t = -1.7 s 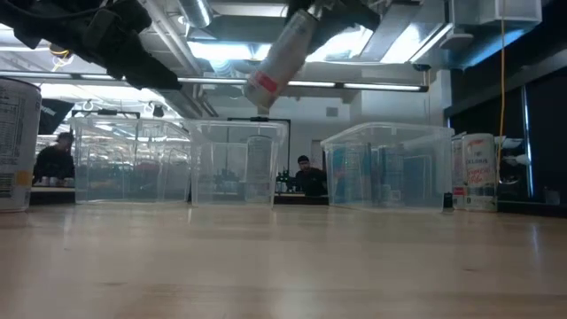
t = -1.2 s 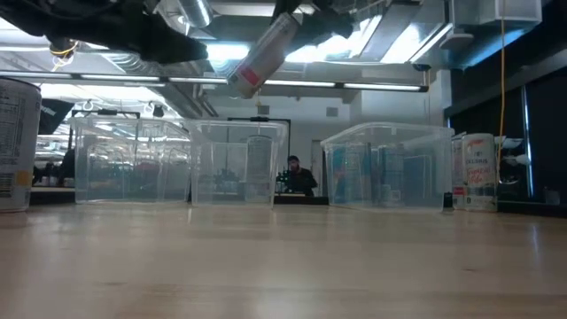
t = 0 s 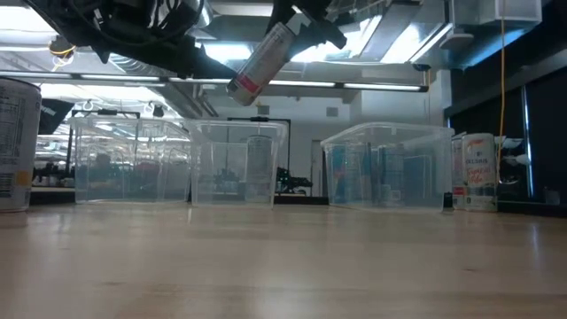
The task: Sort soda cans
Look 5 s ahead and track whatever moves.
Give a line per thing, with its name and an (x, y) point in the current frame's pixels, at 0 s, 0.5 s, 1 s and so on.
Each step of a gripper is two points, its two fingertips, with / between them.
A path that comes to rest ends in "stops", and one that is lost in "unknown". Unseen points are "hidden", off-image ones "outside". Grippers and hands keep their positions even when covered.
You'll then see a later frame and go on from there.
white soda can with pink label: (261, 65) (261, 89) (261, 114) (261, 138) (253, 128) (244, 129) (237, 147) (238, 147) (242, 160) (244, 162) (250, 165)
robot's left gripper: (237, 80)/(237, 80) (232, 84)/(233, 84) (210, 106)/(210, 106) (210, 113)/(210, 113) stops
robot's right gripper: (279, 52)/(264, 35) (283, 56)/(268, 39) (286, 93)/(273, 79) (281, 128)/(266, 116) (277, 129)/(263, 116) (254, 125)/(245, 110) (255, 143)/(243, 127) (254, 144)/(242, 126) (260, 153)/(244, 136) (258, 151)/(242, 134) (256, 149)/(240, 128)

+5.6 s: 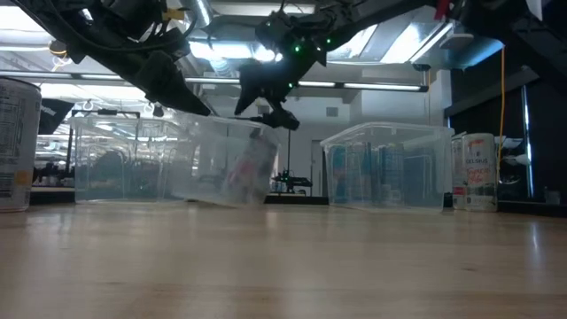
white soda can with pink label: (247, 169) (229, 166) stops
robot's left gripper: (210, 114)/(210, 114) (208, 117)/(208, 117) (212, 111)/(212, 109) (223, 86)/(224, 79) (216, 80)/(218, 71) (148, 75)/(152, 61) (111, 59)/(109, 37) (55, 23)/outside outside outside outside
robot's right gripper: (253, 137)/(239, 116) (254, 113)/(237, 93) (297, 99)/(265, 86) (341, 90)/(317, 60) (347, 89)/(335, 51) (335, 62)/(326, 18) (330, 77)/(319, 33) (331, 80)/(319, 37) (331, 80)/(319, 37) (336, 85)/(321, 41) (346, 88)/(326, 43)

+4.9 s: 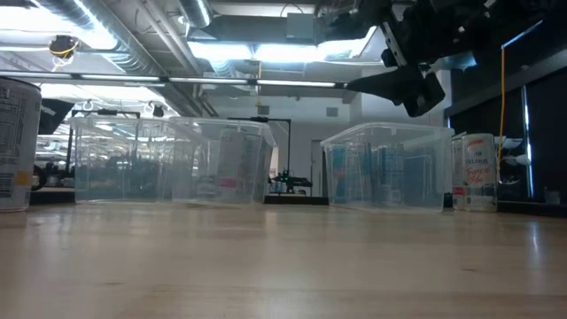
robot's right gripper: (345, 86)/(325, 40) (347, 89)/(326, 44) (350, 95)/(327, 50) (350, 95)/(327, 50) (349, 94)/(327, 49) (350, 95)/(327, 50) (350, 95)/(327, 51) (350, 95)/(327, 51) (351, 93)/(328, 49) (356, 80)/(333, 29) (356, 80)/(332, 30)

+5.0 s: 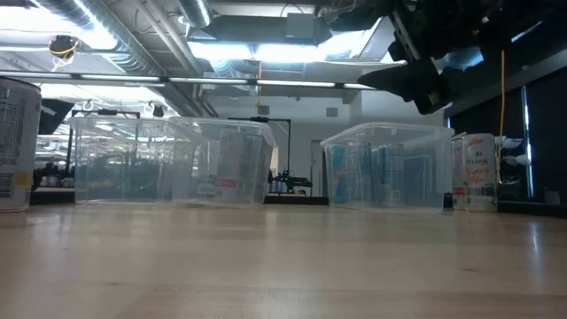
white soda can with red lettering: hidden hidden hidden hidden hidden hidden hidden hidden (161, 38) (193, 60) (215, 89)
robot's left gripper: outside outside outside outside outside outside outside outside (163, 24)/(175, 11) (203, 47)/(217, 46) (206, 83)/(220, 83)
robot's right gripper: (356, 80)/(332, 30) (356, 80)/(332, 30) (356, 80)/(332, 30) (356, 81)/(332, 30) (356, 80)/(332, 30) (356, 80)/(332, 30) (355, 79)/(332, 29) (355, 80)/(332, 29) (358, 83)/(333, 34) (359, 89)/(332, 40) (349, 105)/(322, 55)

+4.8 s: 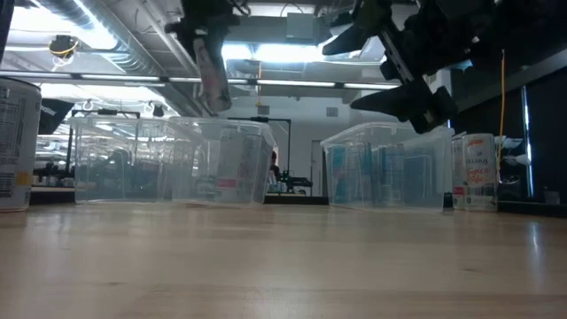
white soda can with red lettering: (212, 74) (220, 112) (221, 147) (220, 162) (217, 163) (218, 163) stops
robot's left gripper: (203, 69)/(218, 69) (212, 107)/(224, 107) (212, 141)/(223, 143) (214, 155)/(224, 156) (209, 154)/(220, 156) (215, 124)/(226, 125) (214, 113)/(225, 113) (233, 63)/(242, 54) (260, 42)/(261, 27) (259, 66)/(260, 57) (234, 85)/(234, 79)
robot's right gripper: (350, 105)/(323, 55) (345, 108)/(320, 57) (344, 110)/(320, 60) (344, 111)/(320, 61) (344, 111)/(319, 61) (344, 111)/(319, 61) (344, 111)/(319, 61) (344, 112)/(319, 62) (340, 106)/(316, 67) (369, 72)/(355, 49) (394, 88)/(381, 69)

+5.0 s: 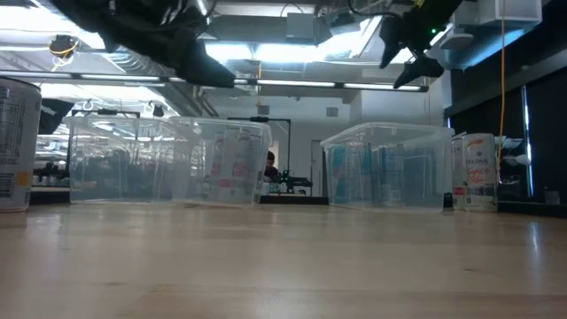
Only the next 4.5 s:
white soda can with pink label: (464, 173) (464, 173) (464, 173) (464, 173) (464, 173) (465, 173) (466, 173) (464, 170) (452, 155) (412, 106)
robot's left gripper: (234, 85)/(234, 79) (229, 87)/(228, 82) (226, 93)/(223, 90) stops
robot's right gripper: (394, 88)/(381, 69) (422, 92)/(413, 83) (443, 121)/(436, 118) (457, 131)/(448, 132) (460, 135)/(450, 138) (462, 141)/(452, 142) (471, 150)/(460, 152) (474, 151)/(464, 152) (463, 139)/(452, 139) (427, 98)/(419, 93)

